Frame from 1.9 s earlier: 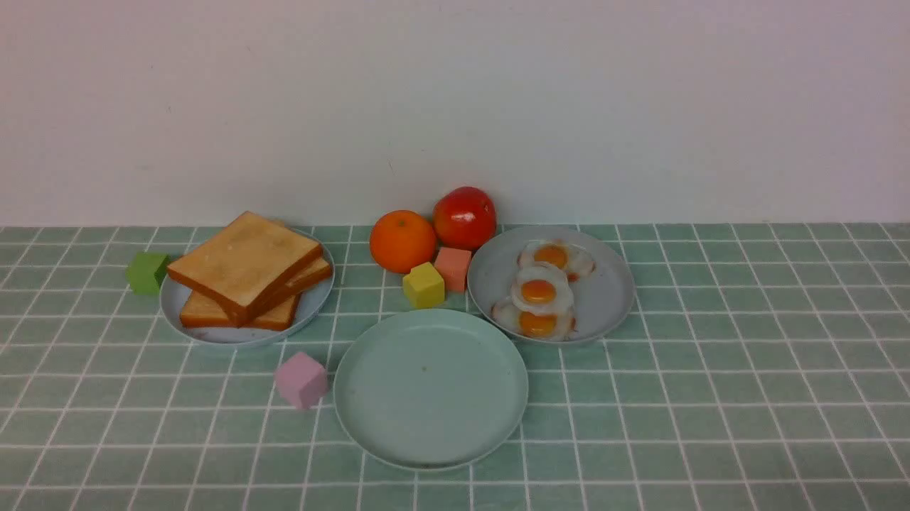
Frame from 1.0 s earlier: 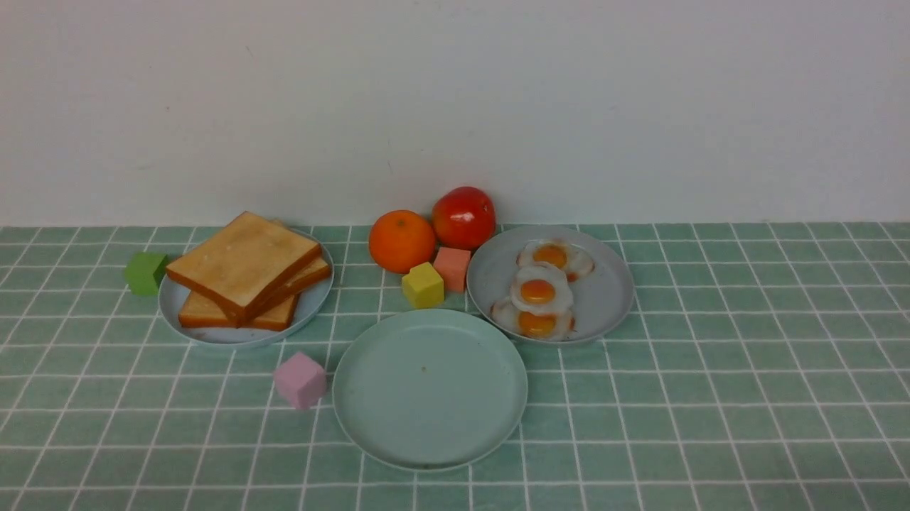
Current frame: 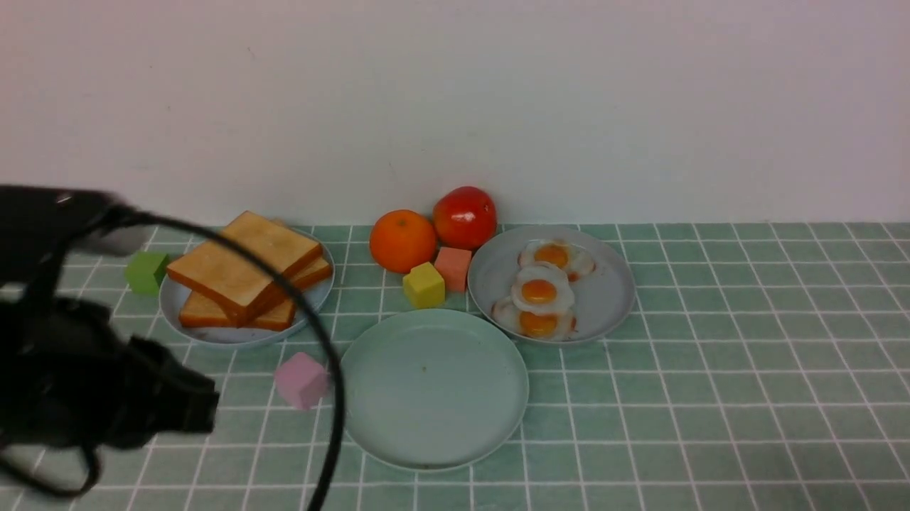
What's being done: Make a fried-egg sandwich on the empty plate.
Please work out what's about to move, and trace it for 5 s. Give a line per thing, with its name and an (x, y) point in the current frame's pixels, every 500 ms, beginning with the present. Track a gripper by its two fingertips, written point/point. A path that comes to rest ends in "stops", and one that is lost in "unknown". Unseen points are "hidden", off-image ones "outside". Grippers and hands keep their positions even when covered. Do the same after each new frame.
toast slice: (246, 263) (246, 263) (246, 263) (246, 263) (246, 263) (243, 263) (237, 263) (386, 328) (436, 380) (439, 389) (439, 389)
robot's left gripper: (184, 393)/(202, 397) (242, 271)/(242, 271) (244, 248)/(268, 259) (254, 261)/(286, 278) (247, 234)/(282, 249) (255, 277)/(283, 298) (258, 280)/(263, 284) (391, 307)/(395, 313) (438, 406)/(441, 414) (430, 353)/(470, 412) (257, 217)/(257, 217)
robot's right gripper: outside outside outside outside outside outside outside outside outside (888, 481)/(906, 465) (642, 333)/(673, 340)

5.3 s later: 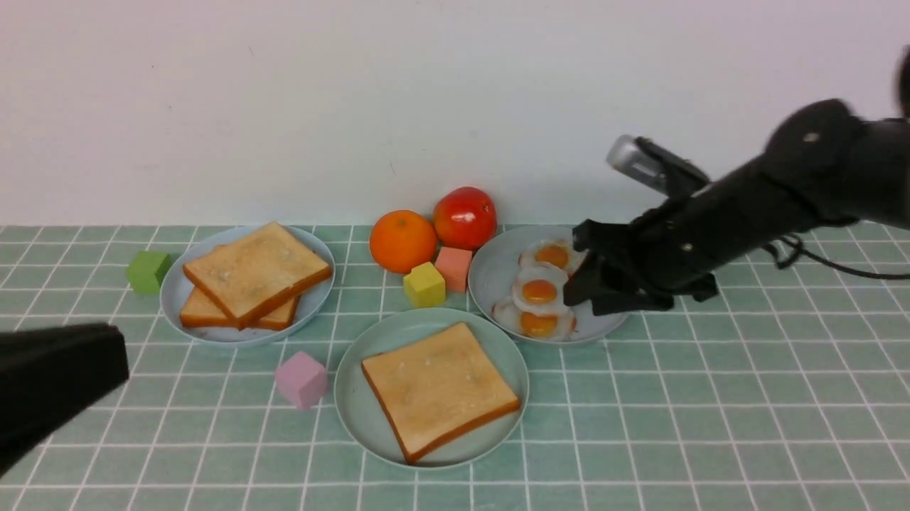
fried egg: (540, 290) (540, 290) (540, 289) (537, 288) (526, 294) (489, 326) (453, 357) (433, 371) (442, 376) stops
robot's left gripper: (117, 350)/(117, 350) (131, 340)/(131, 340) (176, 344)/(176, 344) (178, 344)/(178, 345) (178, 344)/(178, 344) (169, 362)/(170, 363) (156, 360)/(157, 362) (152, 370)/(154, 372) (159, 396)/(163, 399) (301, 392)/(301, 392) (258, 285)/(266, 290)
robot's right gripper: (566, 294)/(592, 304) (574, 279)/(596, 293) (562, 282)/(583, 297) (549, 287)/(570, 302) (556, 288)/(563, 293) (566, 230)/(570, 232) (455, 338)/(460, 339) (451, 356)/(456, 358) (493, 329)/(527, 339) (750, 291)/(751, 291) outside

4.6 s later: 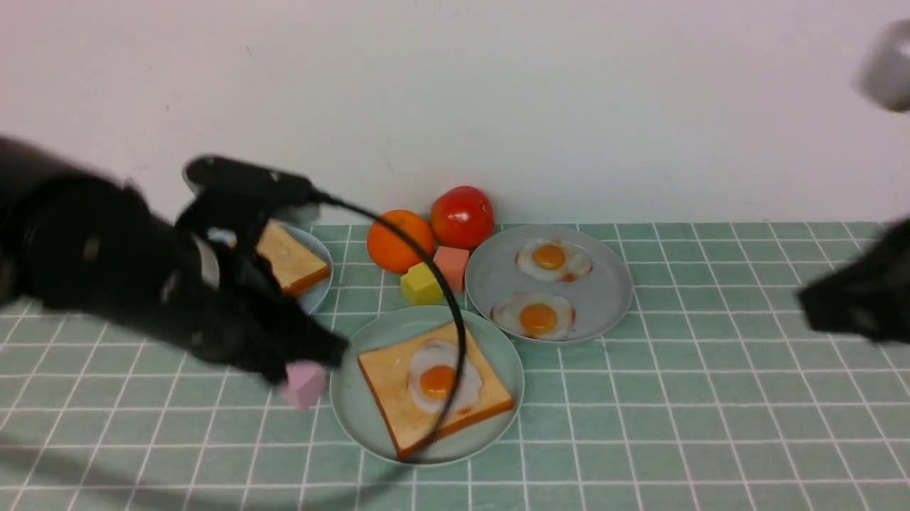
toast slice: (257, 274) (257, 274) (256, 271) (273, 238) (375, 308) (438, 371) stops
robot's left gripper: (293, 354)/(293, 354) (257, 281)/(275, 292) (254, 285)/(280, 306) (259, 278)/(261, 280) (409, 362)/(411, 365) (434, 399)/(435, 403) (434, 394)/(447, 421) (416, 384)/(448, 431) (230, 288)/(230, 288) (157, 460)/(157, 460) outside
robot's right gripper: (810, 308)/(811, 308) outside (909, 401)/outside (906, 402)/(909, 401) outside outside outside outside outside outside outside

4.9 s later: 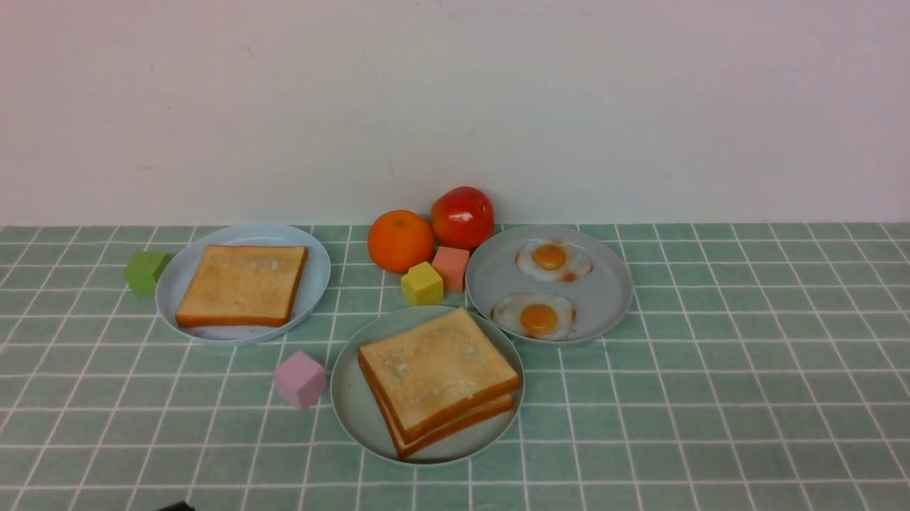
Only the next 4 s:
robot's left gripper: outside outside outside outside outside (133, 475)/(133, 475) outside outside outside

